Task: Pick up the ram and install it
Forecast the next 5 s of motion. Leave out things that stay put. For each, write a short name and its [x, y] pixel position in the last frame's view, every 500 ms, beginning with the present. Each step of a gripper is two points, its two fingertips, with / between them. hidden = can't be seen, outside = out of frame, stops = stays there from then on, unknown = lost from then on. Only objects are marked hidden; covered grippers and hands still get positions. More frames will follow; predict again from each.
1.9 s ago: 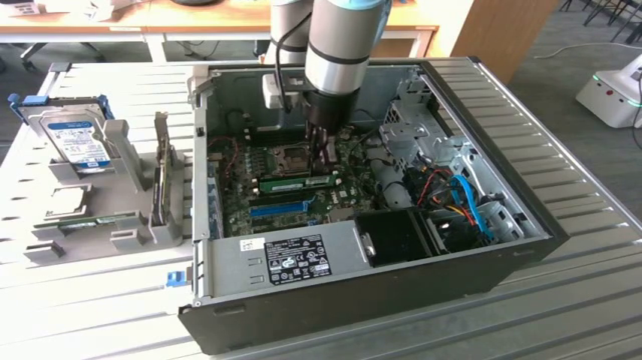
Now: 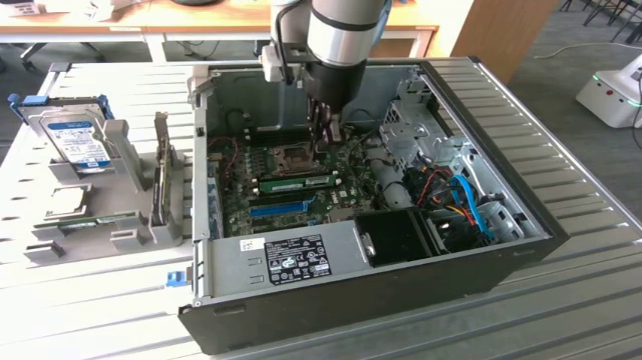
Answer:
black robot gripper: [312, 157]/[314, 159] [312, 154]/[314, 156] [313, 150]/[315, 152] [313, 146]/[315, 148] [312, 144]/[314, 146] stops

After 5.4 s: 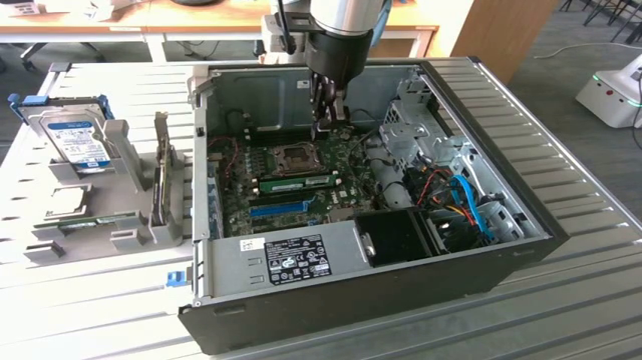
black robot gripper: [312, 140]/[314, 142] [312, 140]/[314, 142] [313, 140]/[315, 142] [316, 139]/[318, 141] [321, 139]/[323, 141] [325, 138]/[327, 140] [329, 138]/[331, 140] stops

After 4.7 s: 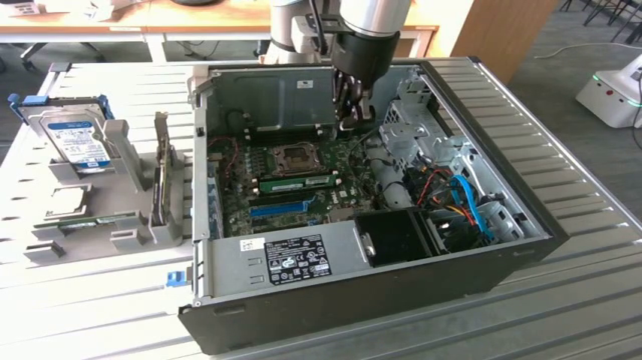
black robot gripper: [334, 137]/[336, 139] [333, 140]/[335, 141] [333, 142]/[335, 144] [332, 144]/[334, 146] [332, 146]/[334, 148] [332, 147]/[334, 149] [332, 148]/[334, 150] [332, 150]/[334, 151] stops

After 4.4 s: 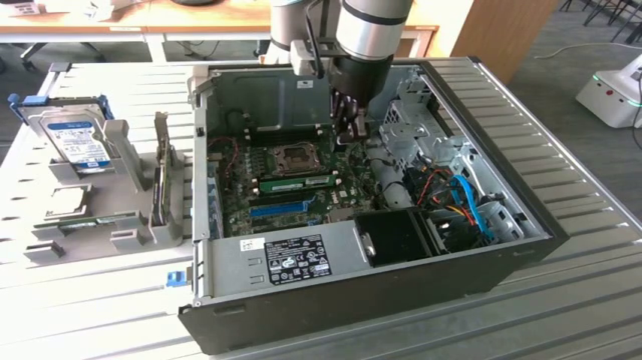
black robot gripper: [332, 152]/[334, 154] [332, 154]/[334, 156] [331, 155]/[333, 157] [331, 157]/[333, 159] [331, 159]/[333, 161] [331, 160]/[333, 162] [330, 162]/[332, 164] [330, 163]/[332, 165] stops

